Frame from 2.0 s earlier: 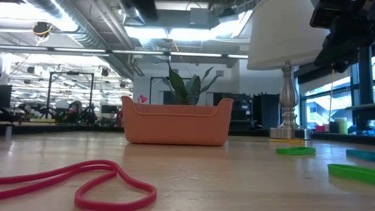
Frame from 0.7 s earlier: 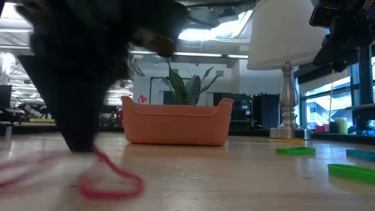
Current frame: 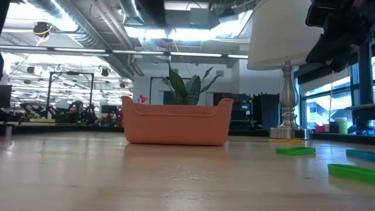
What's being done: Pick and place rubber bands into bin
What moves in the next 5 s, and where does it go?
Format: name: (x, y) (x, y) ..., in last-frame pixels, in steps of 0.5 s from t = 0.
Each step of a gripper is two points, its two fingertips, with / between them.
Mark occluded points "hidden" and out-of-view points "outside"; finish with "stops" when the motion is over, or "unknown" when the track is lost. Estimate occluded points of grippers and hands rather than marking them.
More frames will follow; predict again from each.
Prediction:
green rubber band: (295, 151) (295, 151) (295, 151) (295, 151) (295, 151) (295, 151) (295, 151) (295, 151) (258, 97) (202, 68) (175, 88)
robot's left gripper: (161, 26)/(161, 26) (170, 98)/(170, 98) (170, 101)/(170, 100) (175, 45)/(175, 44) (142, 51)/(142, 51) (104, 75)/(104, 75) (95, 72)/(95, 72) (101, 71)/(101, 71) (102, 70)/(102, 70) (104, 57)/(104, 57) (97, 51)/(97, 51)
robot's right gripper: (309, 60)/(308, 62) (295, 65)/(295, 67) (289, 74)/(289, 75) (288, 73)/(288, 75) (280, 68)/(280, 69) (269, 61)/(269, 61) (291, 118)/(284, 118) (293, 155)/(283, 152) (276, 98)/(276, 98) (187, 50)/(187, 50) (171, 80)/(171, 80)

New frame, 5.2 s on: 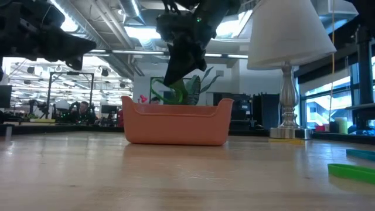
green rubber band: (168, 91) (168, 91) (171, 93) (181, 99) (190, 103) hidden hidden hidden hidden hidden hidden
yellow rubber band: (287, 141) (287, 141) (287, 141) (287, 141) (287, 141) (287, 141) (287, 141) (287, 141) (287, 141) (288, 142) (276, 105)
robot's right gripper: (165, 85)/(165, 85) (164, 84)/(165, 85) (165, 86)/(170, 89) (181, 94)/(185, 96) (191, 97)/(192, 97) (195, 72)/(194, 77) (265, 61)/(265, 61) (295, 111)/(301, 113) (288, 136)/(300, 136) (294, 148)/(295, 148) (287, 109)/(287, 109)

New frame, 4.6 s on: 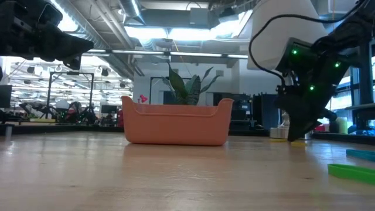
yellow rubber band: (288, 142) (273, 96) (216, 45) (189, 92) hidden hidden hidden hidden hidden hidden hidden
blue rubber band: (362, 155) (362, 155) (362, 155) (362, 155) (362, 155) (362, 155) (362, 155) (362, 155) (362, 155) (360, 152) (344, 138)
robot's right gripper: (293, 147)/(294, 147) (279, 92)/(279, 92) (216, 37)/(216, 37) (173, 81)/(173, 81) (173, 129)/(173, 129) (165, 110)/(172, 111) (191, 85)/(199, 84) (259, 33)/(265, 35) (354, 100)/(362, 105) outside (374, 150)/(374, 150)

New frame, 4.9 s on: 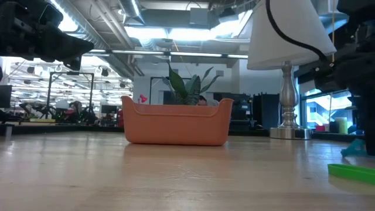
blue rubber band: (359, 149) (283, 90) (209, 52) (156, 90) hidden hidden hidden hidden hidden hidden hidden
green rubber band: (353, 173) (353, 173) (353, 173) (353, 173) (353, 173) (353, 173) (353, 173) (353, 173) (353, 173) (353, 168) (345, 174)
robot's right gripper: outside (321, 84)/(321, 84) (220, 27)/(220, 27) (160, 88)/(160, 88) (163, 136)/(165, 136) (160, 103)/(171, 105) (180, 33)/(189, 38) outside (356, 44)/(348, 58) outside (356, 135)/(356, 135)

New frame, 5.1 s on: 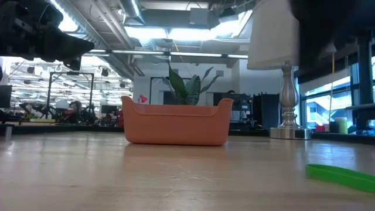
green rubber band: (342, 178) (342, 178) (342, 178) (325, 149) (236, 40) (178, 64) hidden hidden hidden hidden hidden
robot's right gripper: (312, 84)/(312, 85) (242, 20)/(242, 20) (312, 116)/(324, 117) outside (207, 30)/(207, 31) (162, 74)/(162, 74) (174, 116)/(177, 116) (184, 101)/(190, 103) (217, 55)/(216, 61) (297, 67)/(290, 73) (300, 54)/(300, 54)

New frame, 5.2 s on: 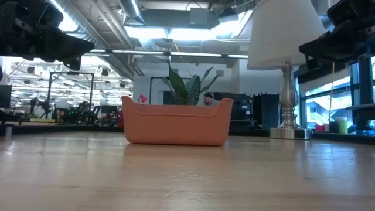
robot's right gripper: (301, 49)/(301, 49) (303, 44)/(303, 44) (298, 40)/(298, 40) (304, 47)/(302, 49) stops

